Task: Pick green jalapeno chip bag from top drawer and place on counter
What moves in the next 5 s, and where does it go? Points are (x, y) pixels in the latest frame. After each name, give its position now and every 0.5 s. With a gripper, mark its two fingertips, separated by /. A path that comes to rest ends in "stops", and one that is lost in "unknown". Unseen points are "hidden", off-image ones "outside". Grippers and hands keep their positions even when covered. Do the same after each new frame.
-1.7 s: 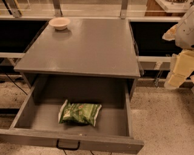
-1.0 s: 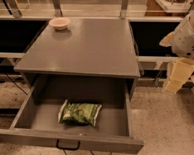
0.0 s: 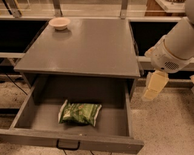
robot gripper: (145, 99)/(145, 54) (146, 103)/(147, 57) (145, 111)/(145, 68) (144, 114)/(143, 72) (139, 115)/(140, 75) (133, 116)/(134, 77) (129, 120)/(130, 81) (126, 124)/(128, 84) (121, 122)/(124, 84) (117, 121)/(121, 85) (115, 125)/(120, 88)

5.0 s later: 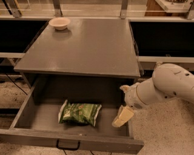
robot gripper: (115, 125)/(120, 88) (111, 125)/(116, 88) (107, 125)/(112, 89) (105, 126)/(109, 90) (102, 129)/(105, 93) (98, 131)/(102, 96) (97, 130)/(101, 95) (95, 127)/(101, 93) (92, 125)/(99, 91) (89, 122)/(97, 89) (87, 122)/(95, 90)

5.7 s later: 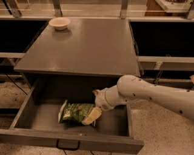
green jalapeno chip bag: (79, 113) (79, 113) (79, 113) (79, 113) (79, 113) (79, 113) (79, 113) (79, 113) (79, 113) (79, 113) (81, 110)
robot gripper: (84, 123)/(93, 91) (82, 124)/(92, 92) (79, 125)/(91, 93) (78, 126)/(89, 95) (77, 127)/(87, 96) (76, 128)/(86, 97) (75, 126)/(84, 100) (75, 123)/(83, 102) (76, 120)/(81, 105) (76, 120)/(81, 105) (78, 116)/(83, 101)

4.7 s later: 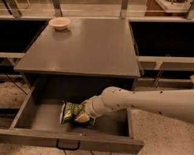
green jalapeno chip bag: (79, 113) (82, 108) (85, 102) (89, 96) (95, 91) (105, 84) (114, 78) (109, 71) (105, 64) (100, 61) (94, 57)
robot gripper: (76, 120)/(81, 105) (79, 114)/(84, 99) (83, 109)/(87, 94) (87, 103)/(91, 88) (92, 97)/(96, 83) (102, 90)/(107, 76) (111, 85)/(116, 71) (106, 78)/(111, 64) (102, 71)/(106, 57) (96, 67)/(101, 53) (91, 63)/(95, 50)

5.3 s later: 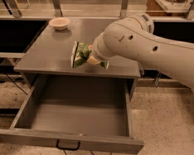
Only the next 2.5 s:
green jalapeno chip bag: (91, 55) (89, 54) (87, 53) (83, 53) stops
robot gripper: (88, 61)/(92, 48) (86, 60)/(91, 47) (84, 59)/(88, 46) (80, 59)/(84, 46) (79, 59)/(82, 45) (80, 60)/(83, 44)

